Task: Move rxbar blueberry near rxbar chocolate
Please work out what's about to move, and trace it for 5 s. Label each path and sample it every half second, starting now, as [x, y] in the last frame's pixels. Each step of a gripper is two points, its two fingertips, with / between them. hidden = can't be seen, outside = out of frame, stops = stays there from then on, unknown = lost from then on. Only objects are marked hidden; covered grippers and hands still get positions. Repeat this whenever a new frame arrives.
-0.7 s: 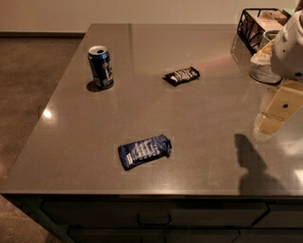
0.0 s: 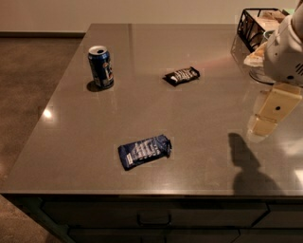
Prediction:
blue rxbar blueberry bar: [144, 151] [144, 151] [144, 151] [144, 151] [144, 151] [144, 151] [144, 151] [143, 146] [161, 125] [192, 100] [207, 95]
robot gripper: [253, 140]/[245, 63] [232, 150]/[222, 76] [209, 160]/[195, 90] [191, 171]/[172, 102] [178, 176]/[158, 114] [168, 178]/[148, 125] [159, 175]/[142, 128] [153, 156]/[145, 127] [169, 130]/[165, 111] [196, 105]/[195, 91] [210, 94]/[209, 85]

